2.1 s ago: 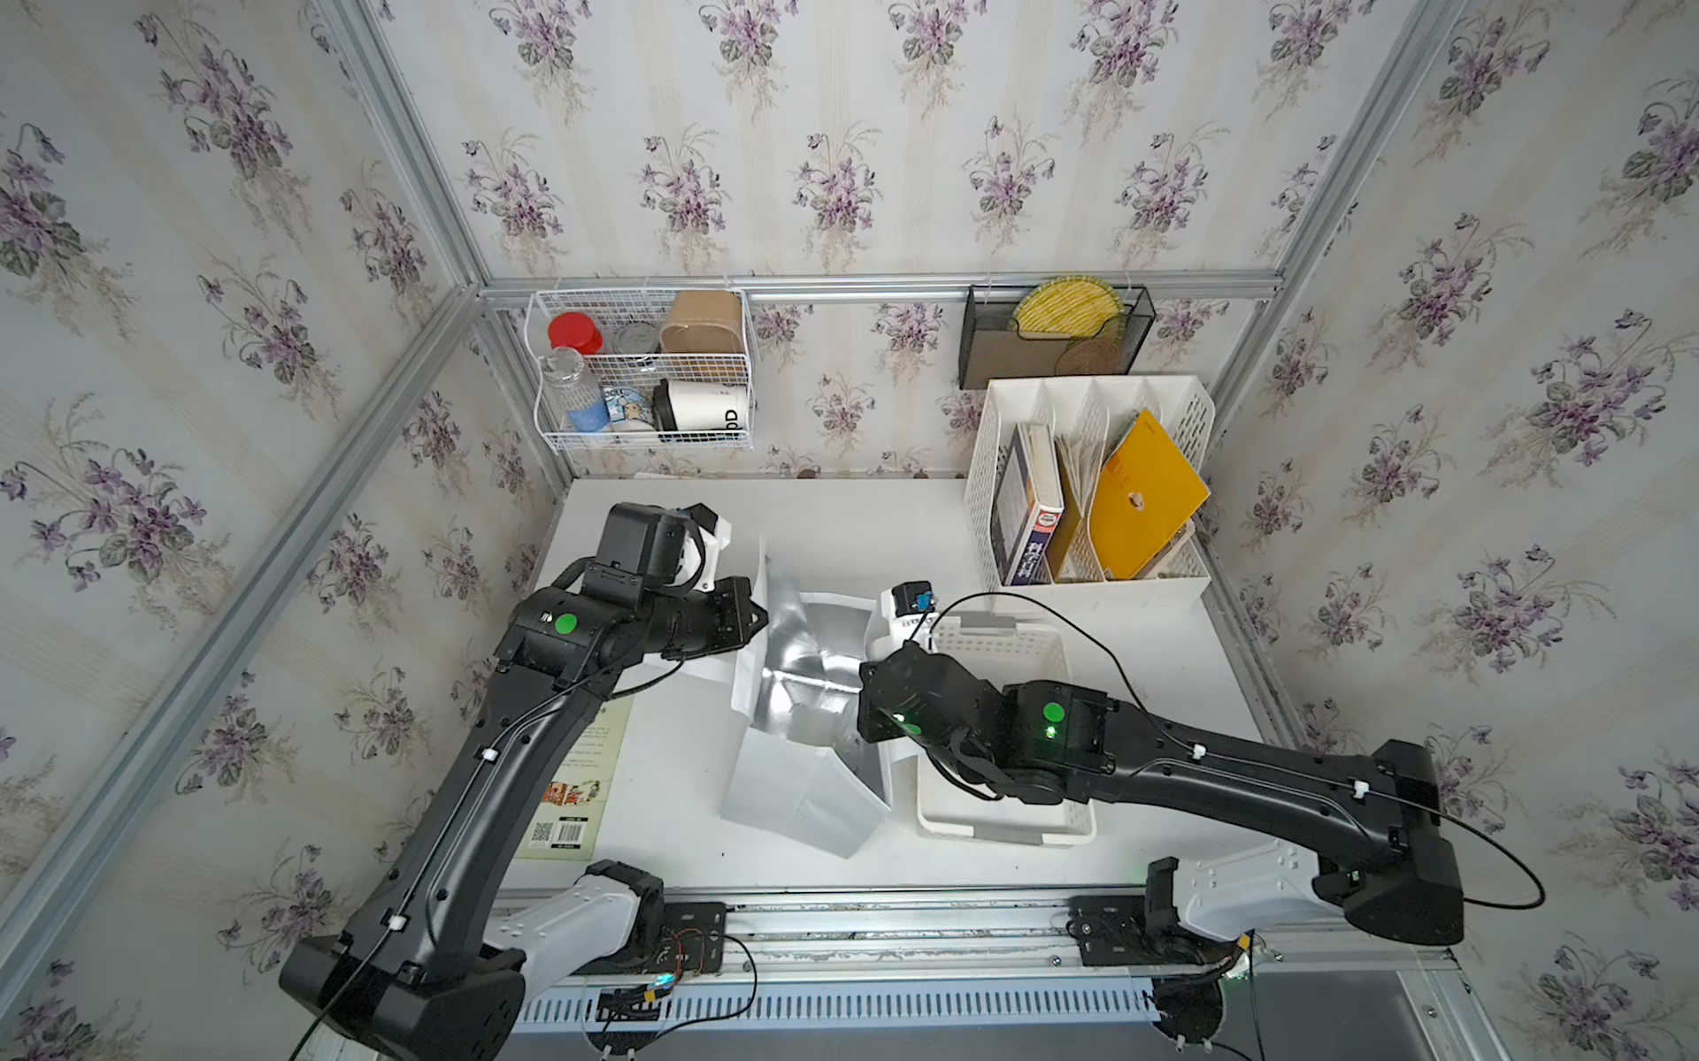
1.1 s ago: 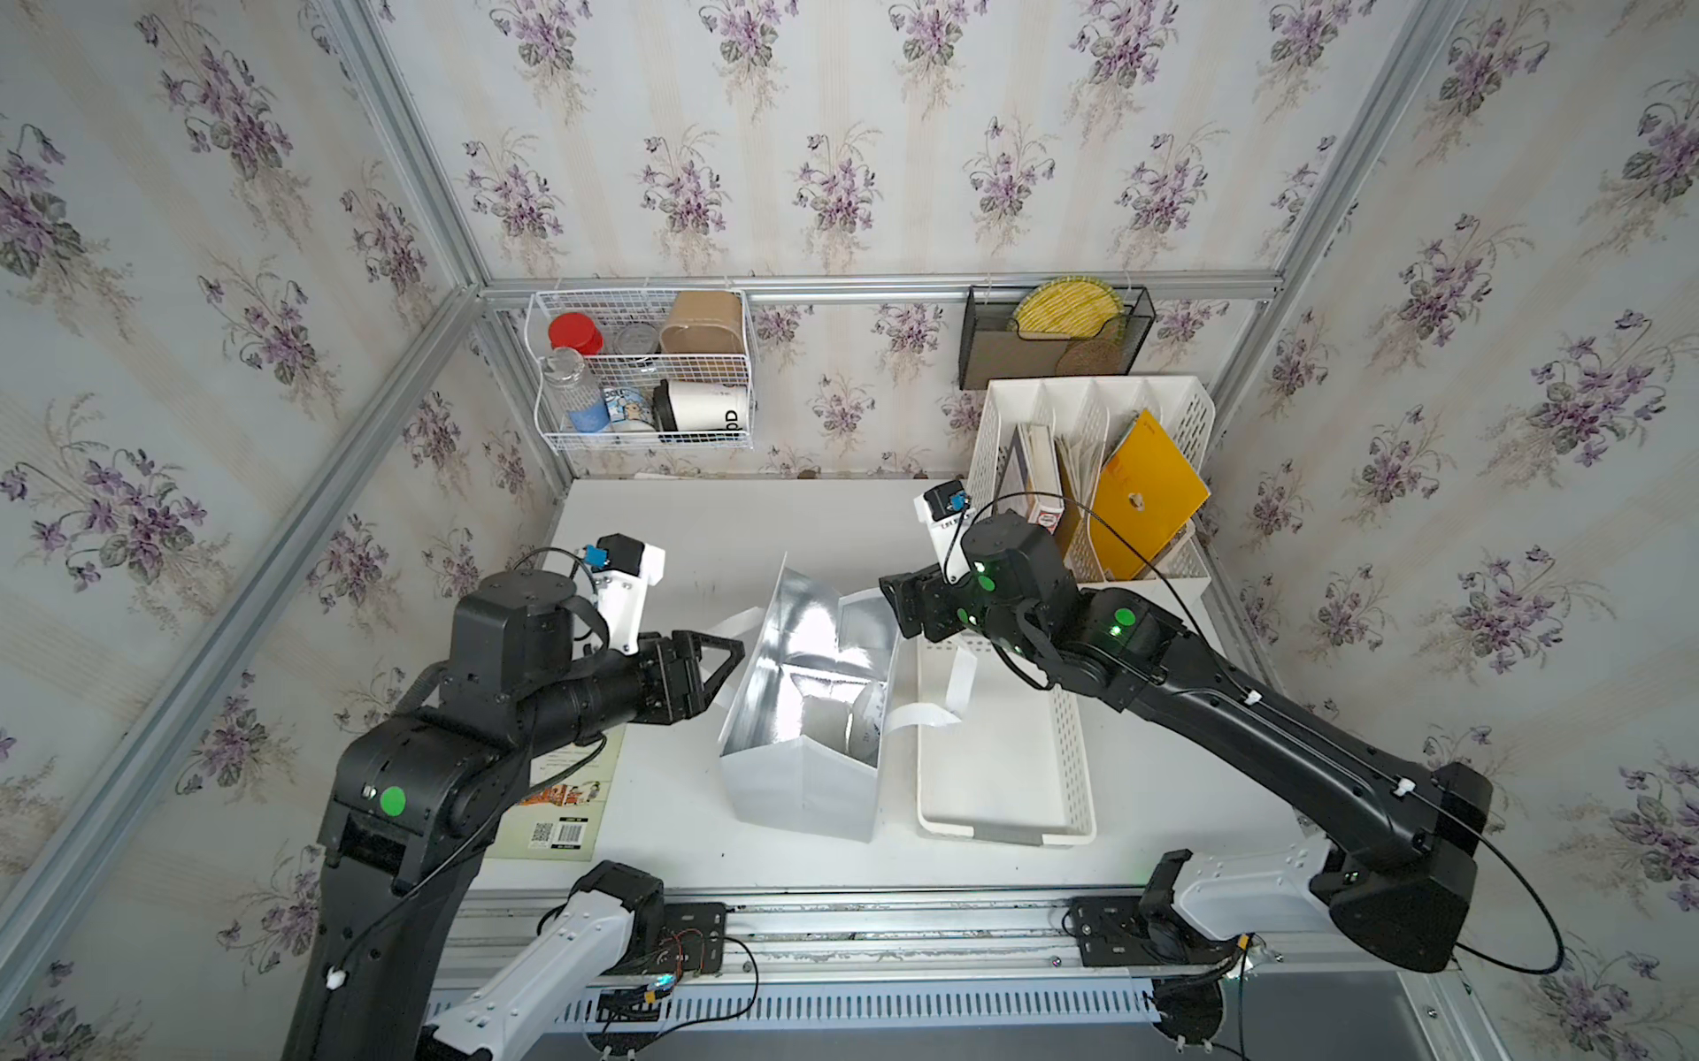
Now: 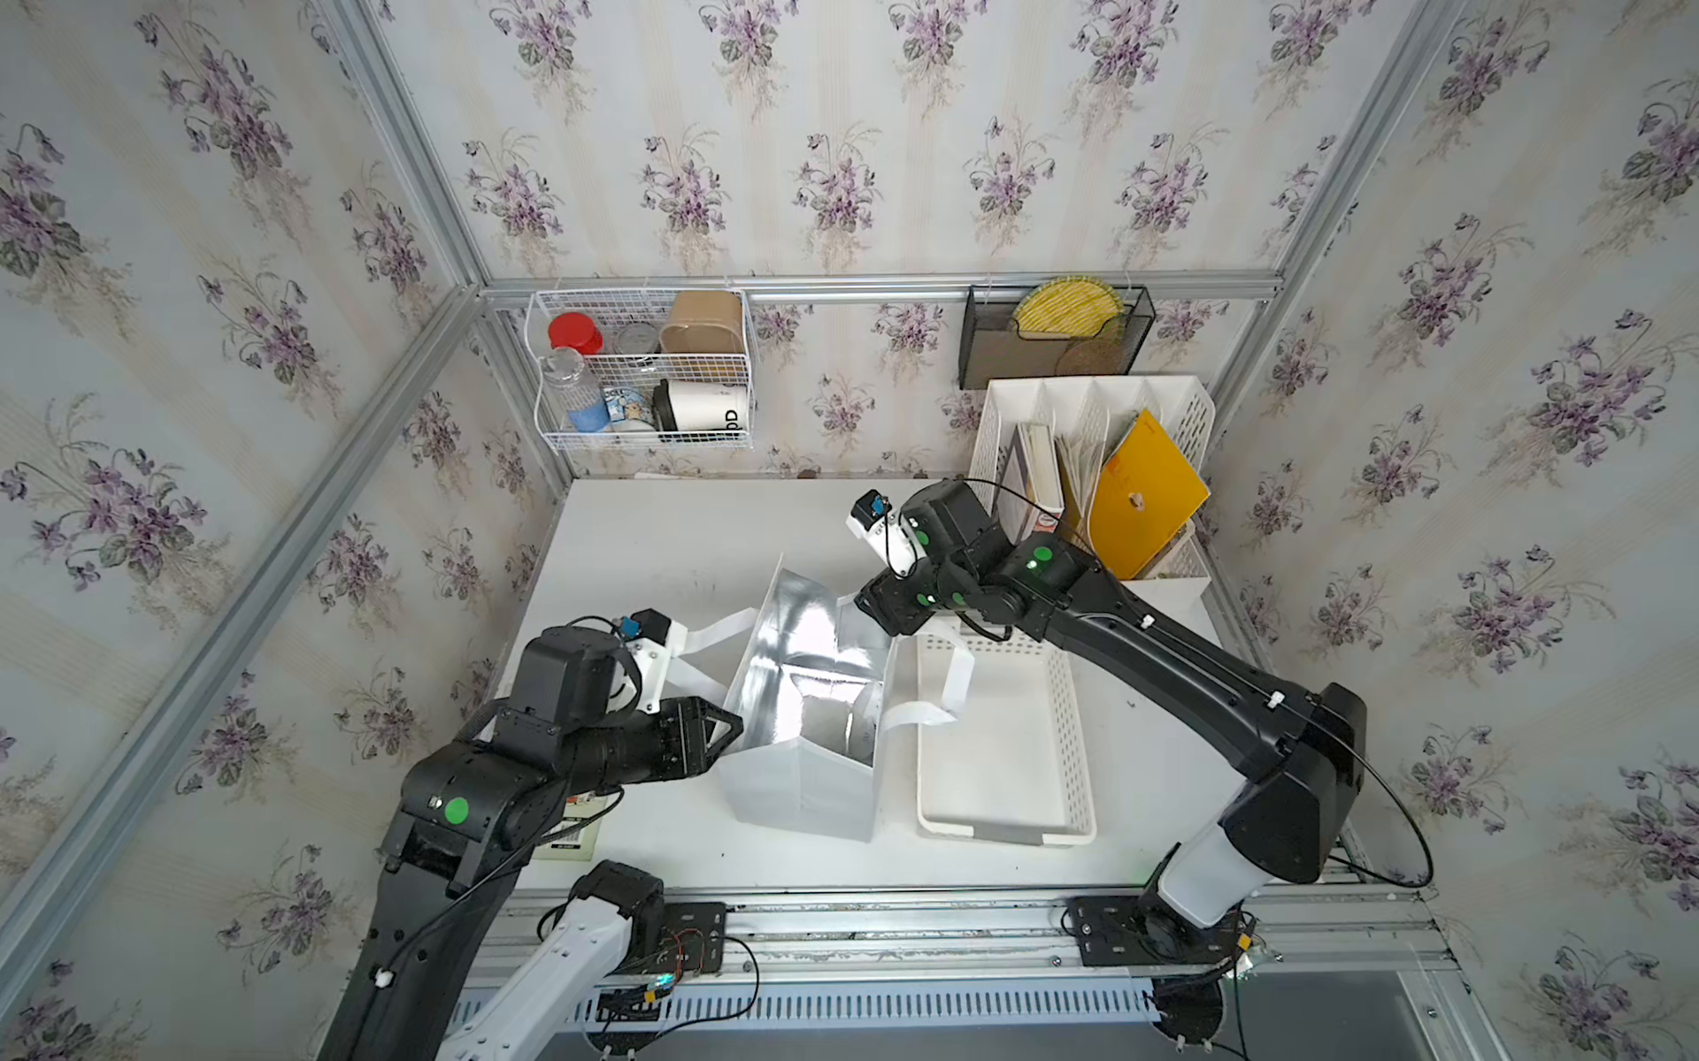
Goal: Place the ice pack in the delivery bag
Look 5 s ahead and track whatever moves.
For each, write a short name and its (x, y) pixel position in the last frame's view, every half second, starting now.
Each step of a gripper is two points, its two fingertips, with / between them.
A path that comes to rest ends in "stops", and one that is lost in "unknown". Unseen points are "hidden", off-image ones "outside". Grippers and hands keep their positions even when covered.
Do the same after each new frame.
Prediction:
robot's left gripper: (718, 727)/(741, 723) (720, 707)/(721, 706) (690, 638)/(692, 638) (720, 621)/(722, 621) (672, 605)/(715, 604) (668, 706)/(714, 697) (682, 682)/(724, 670) (675, 654)/(709, 646) (674, 633)/(725, 627) stops
robot's right gripper: (858, 602)/(890, 574) (875, 584)/(879, 580) (886, 594)/(888, 593) (894, 648)/(897, 648) (867, 607)/(916, 598) (849, 602)/(902, 577) (864, 620)/(880, 611) (868, 647)/(871, 646) (848, 630)/(896, 616) (904, 607)/(969, 574) (888, 588)/(916, 565)

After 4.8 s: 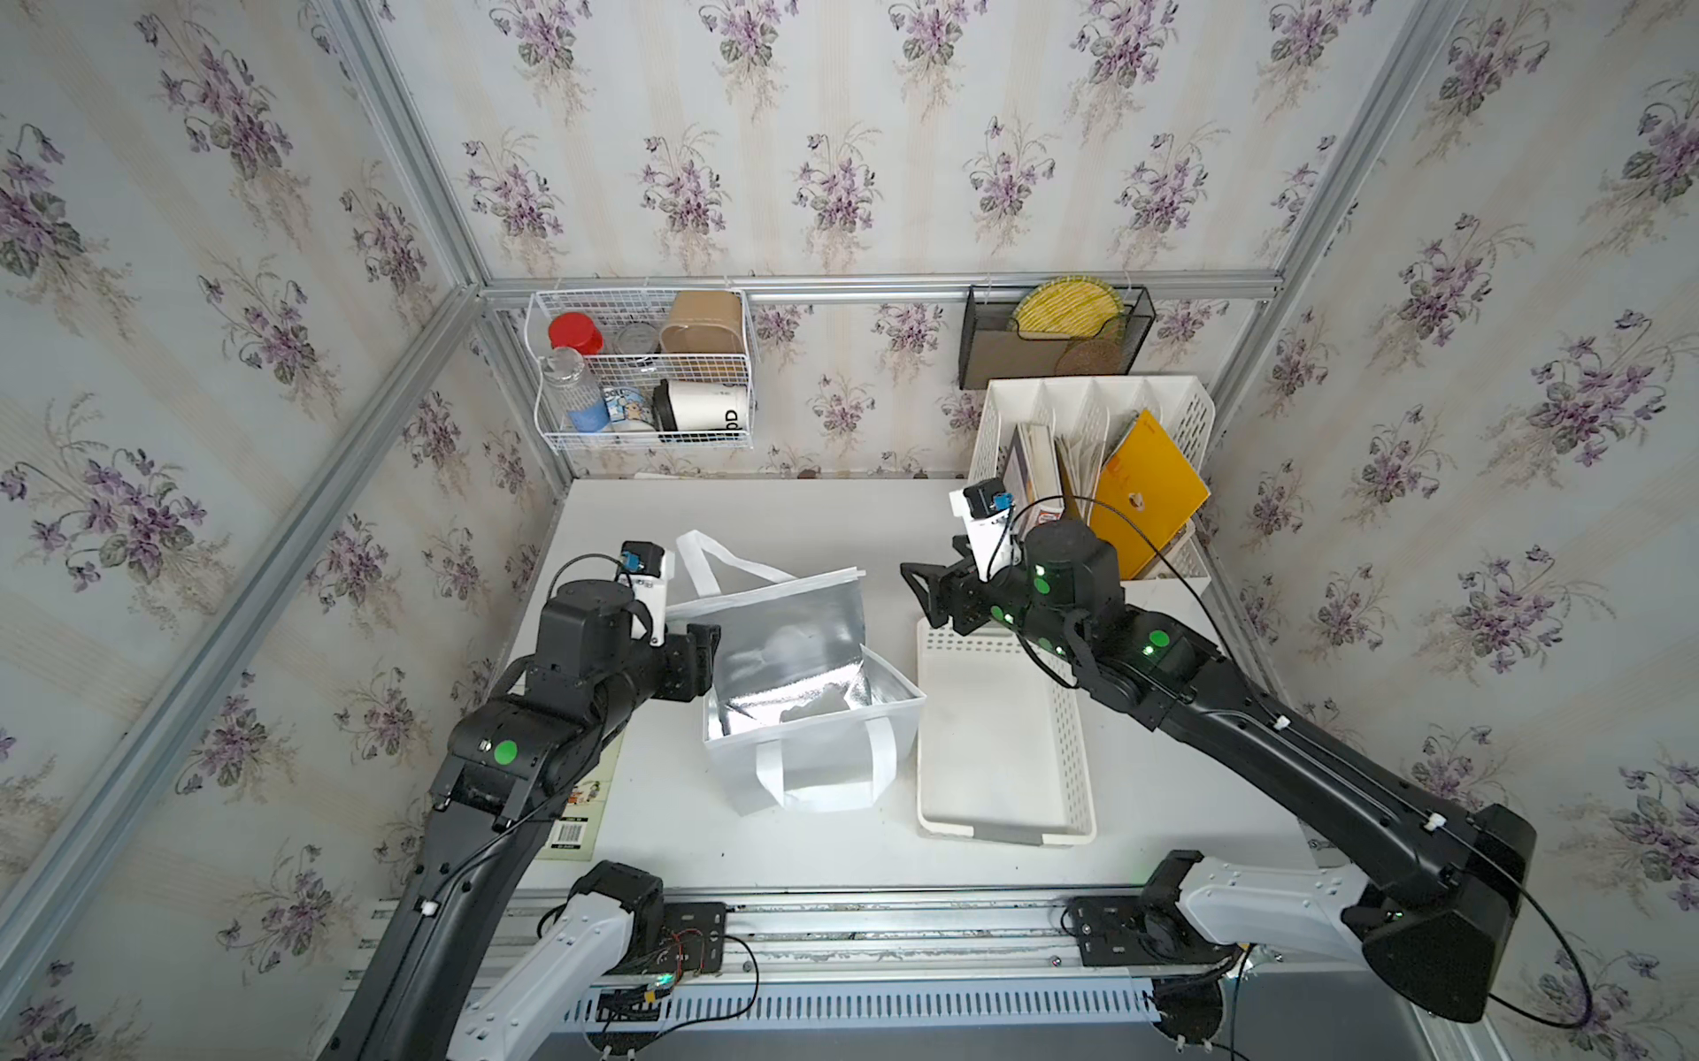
robot's right gripper: (900, 571)/(948, 545) (874, 586)/(894, 569) (860, 582)/(873, 570) (857, 581)/(863, 576) (850, 581)/(852, 580) (844, 576)/(846, 574) (824, 564)/(826, 562) (845, 586)/(886, 554) (844, 582)/(870, 562) (849, 576)/(855, 570) (855, 575)/(857, 574)

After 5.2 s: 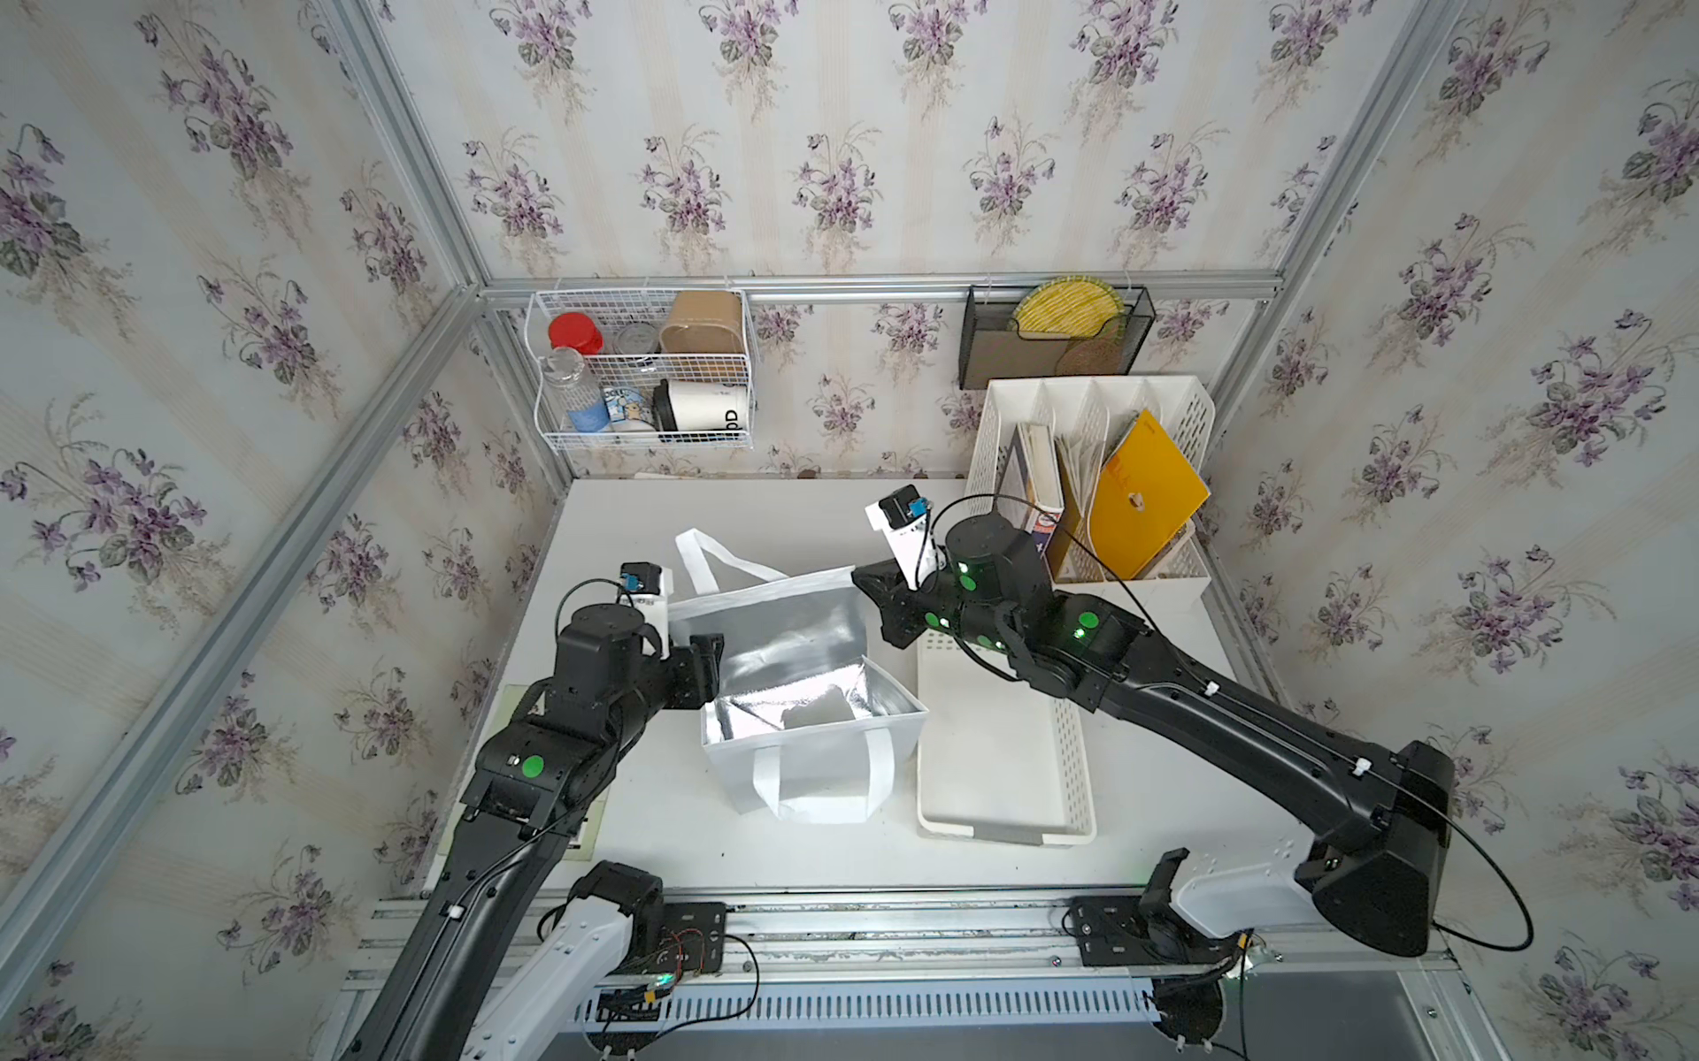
robot's right gripper: (854, 576)/(856, 574) (834, 571)/(836, 569) (811, 543)/(813, 541) (796, 516)/(799, 515) (805, 484)/(808, 482) (854, 482)/(857, 480) (991, 614)/(994, 613) (1048, 703)/(1051, 703) (1034, 720)/(1037, 720) (1057, 715)/(1060, 716) (1084, 708)/(1087, 709)

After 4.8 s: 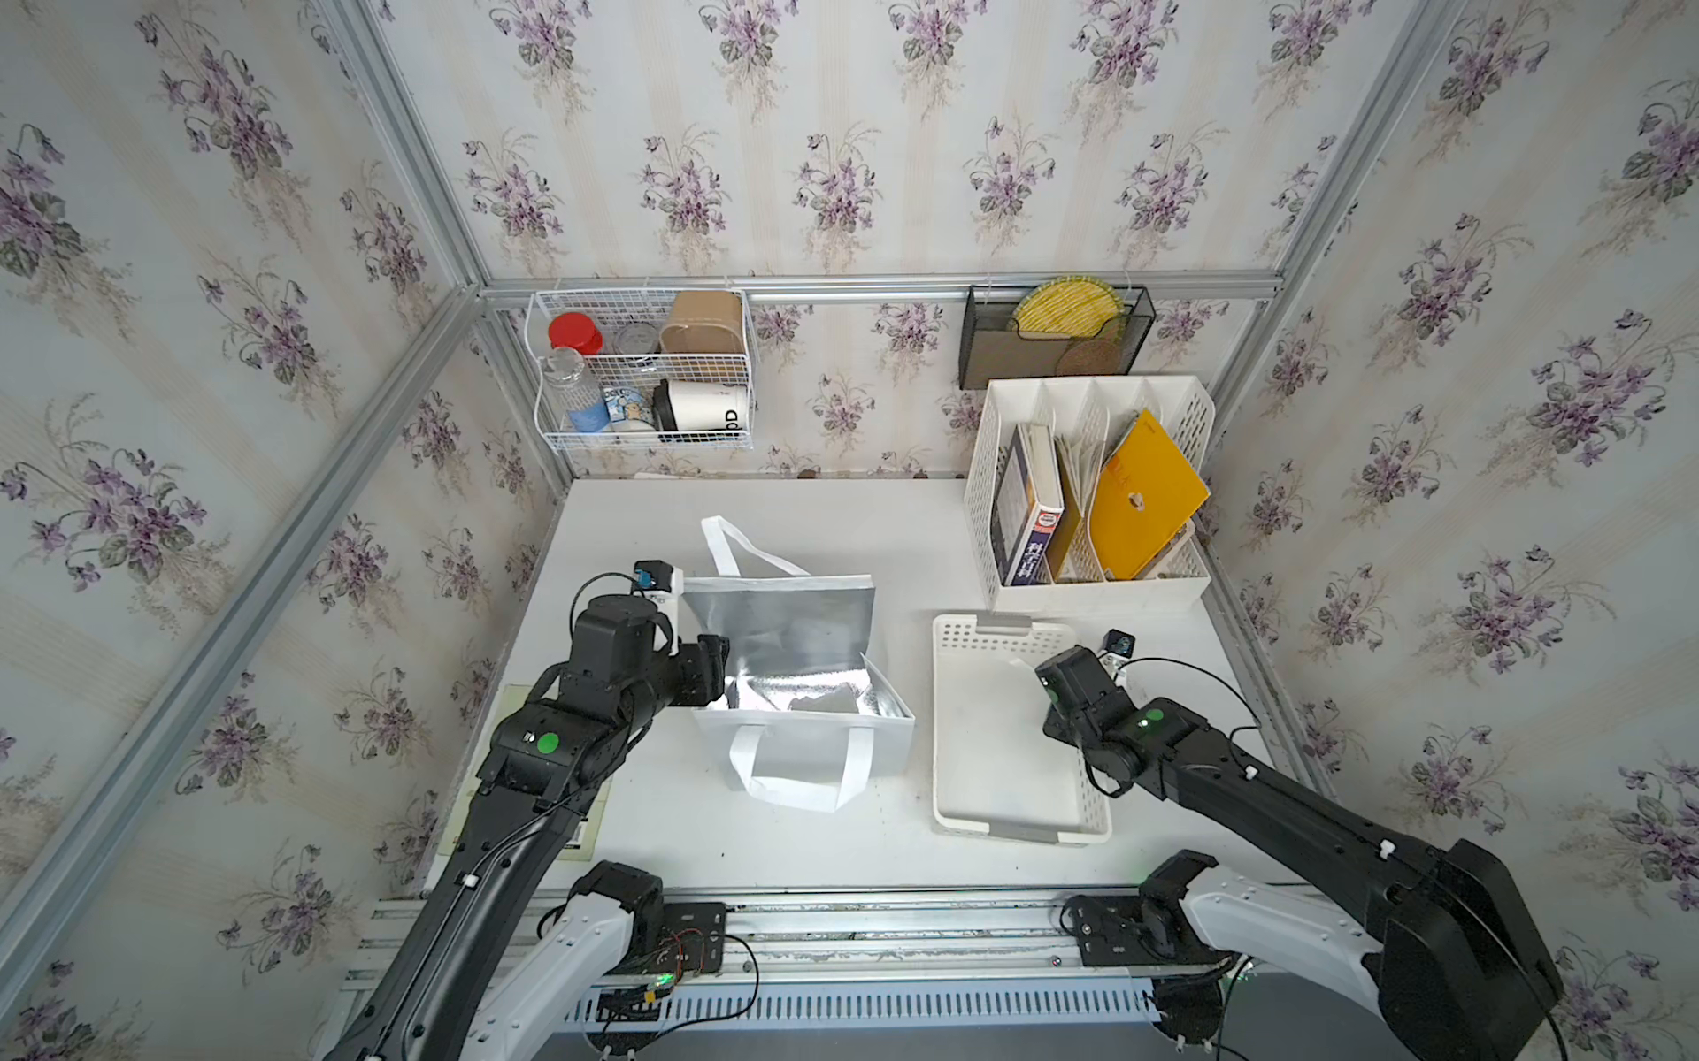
white insulated delivery bag: (796, 679) (796, 679) (796, 679) (796, 679) (796, 679) (796, 679) (796, 679) (796, 679) (799, 674) (840, 665) (864, 660)
white plastic basket: (1017, 729) (1030, 727) (1030, 727) (1030, 727) (1036, 724) (1040, 716) (1045, 709) (1046, 708) (1046, 708) (1051, 708) (1060, 707)
robot's left gripper: (677, 644)/(726, 644) (677, 645)/(725, 644) (676, 645)/(725, 644) (675, 644)/(725, 644) (675, 645)/(725, 644) (675, 645)/(725, 644) (665, 642)/(716, 642) (667, 638)/(719, 646) (689, 637)/(737, 652) (714, 648)/(755, 670) (720, 679)/(754, 678)
robot's right gripper: (1079, 710)/(1082, 711) (1076, 692)/(1094, 699) (1072, 678)/(1130, 706) (1100, 683)/(1148, 713) (1105, 657)/(1146, 681) (1097, 623)/(1137, 645) (1077, 579)/(1126, 601) (917, 703)/(946, 662) (878, 726)/(897, 692) (928, 660)/(931, 658) (959, 653)/(961, 651)

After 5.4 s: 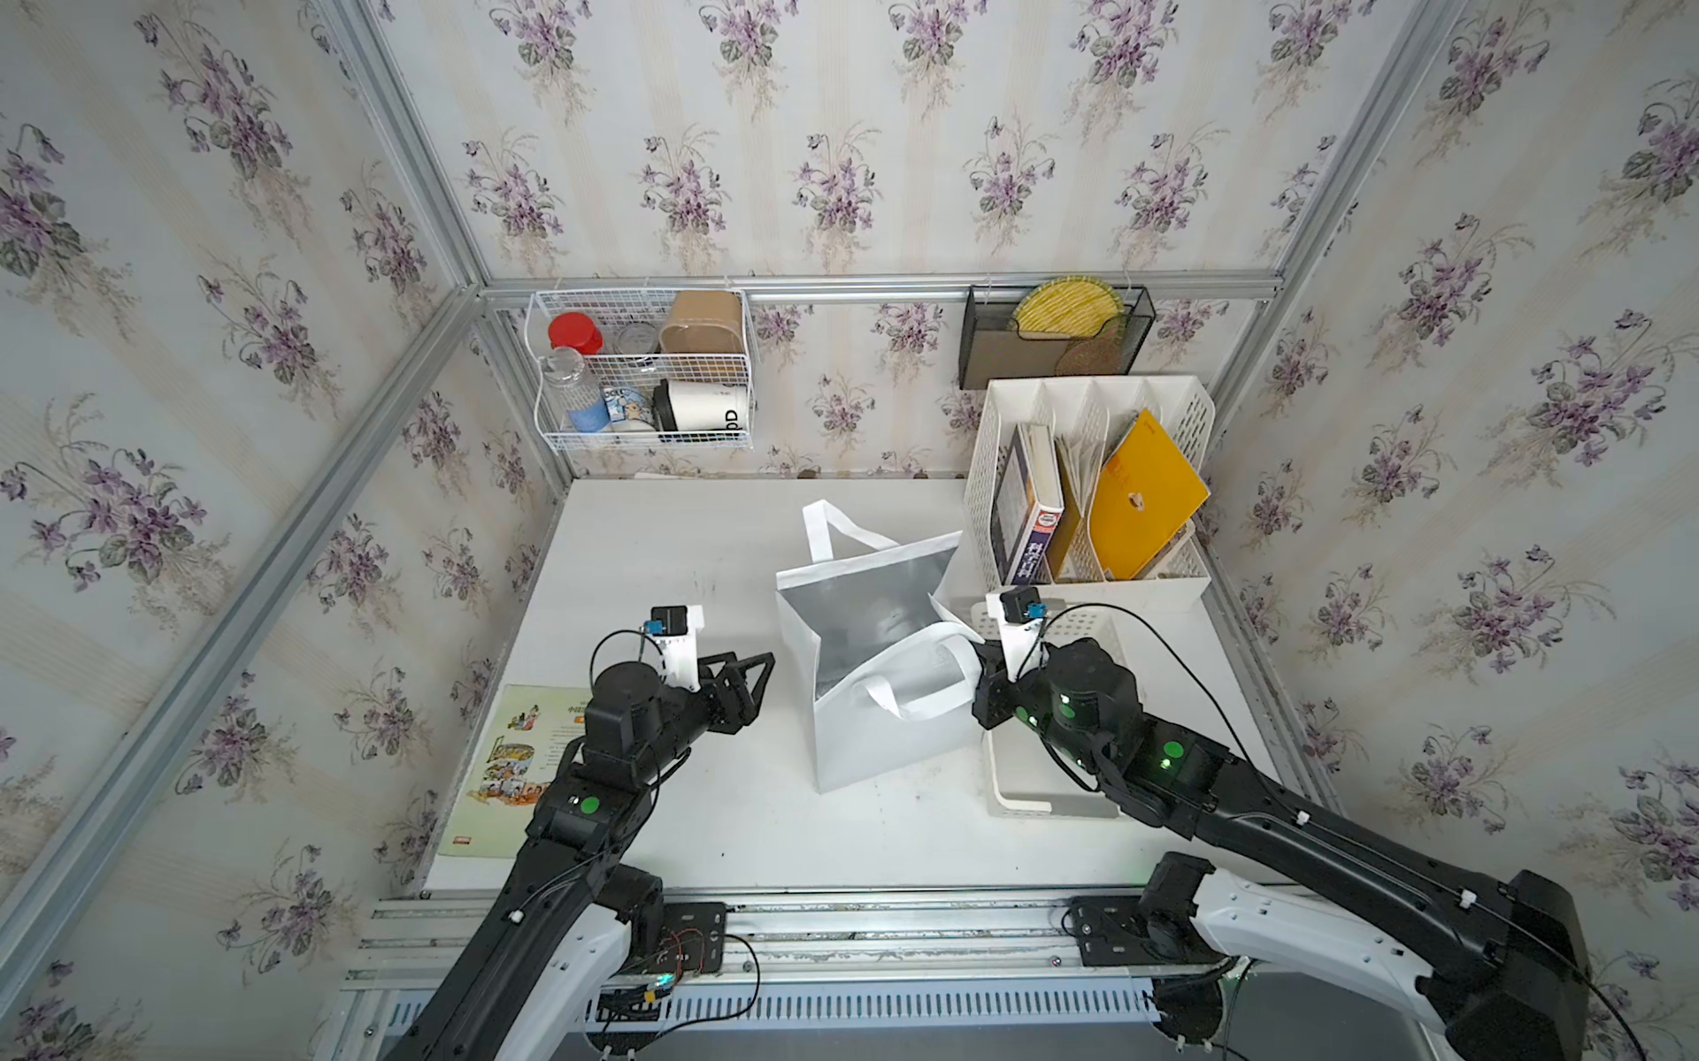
robot's left gripper: (737, 657)/(773, 659) (783, 613)/(810, 628) (810, 608)/(824, 625) (807, 598)/(822, 619) (785, 581)/(803, 604) (801, 575)/(812, 598) (810, 607)/(814, 618) (820, 656)/(827, 672) (789, 646)/(814, 668) (764, 638)/(799, 659) (758, 628)/(796, 647)
robot's right gripper: (958, 643)/(961, 642) (962, 640)/(965, 638) (954, 633)/(956, 631) (955, 626)/(958, 625) (960, 625)/(963, 624) (955, 622)/(957, 621) (948, 605)/(951, 604) (926, 597)/(929, 596) (928, 595)/(973, 582) (991, 600)/(1049, 592) (933, 634)/(978, 624)

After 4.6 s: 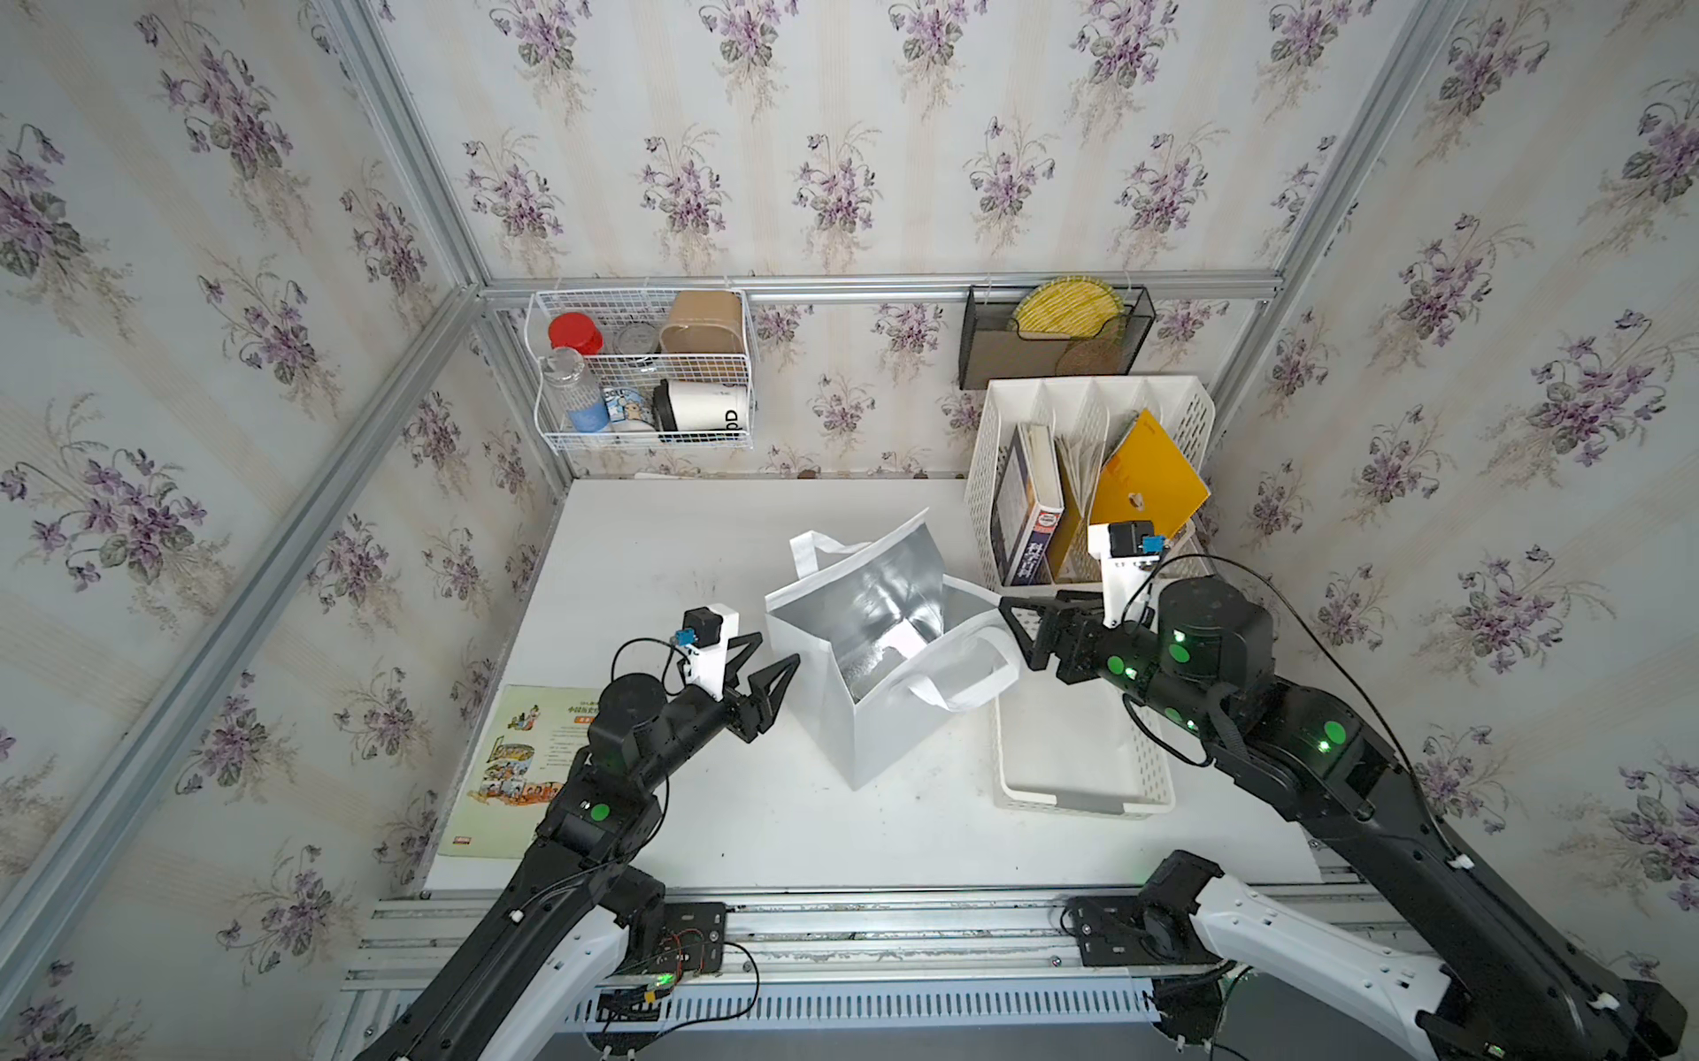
robot's left gripper: (763, 637)/(798, 658) (756, 625)/(795, 644) (762, 617)/(801, 640) (775, 606)/(805, 630) (801, 614)/(820, 644) (829, 641)/(842, 671) (830, 664)/(844, 689) (835, 680)/(846, 695) stops
robot's right gripper: (1003, 602)/(1056, 596) (898, 654)/(945, 639) (896, 682)/(950, 681) (908, 645)/(960, 659) (900, 637)/(942, 654) (899, 637)/(919, 645) (895, 635)/(897, 636) (887, 625)/(907, 631) (922, 668)/(972, 656) (916, 758)/(952, 732) (906, 761)/(923, 747)

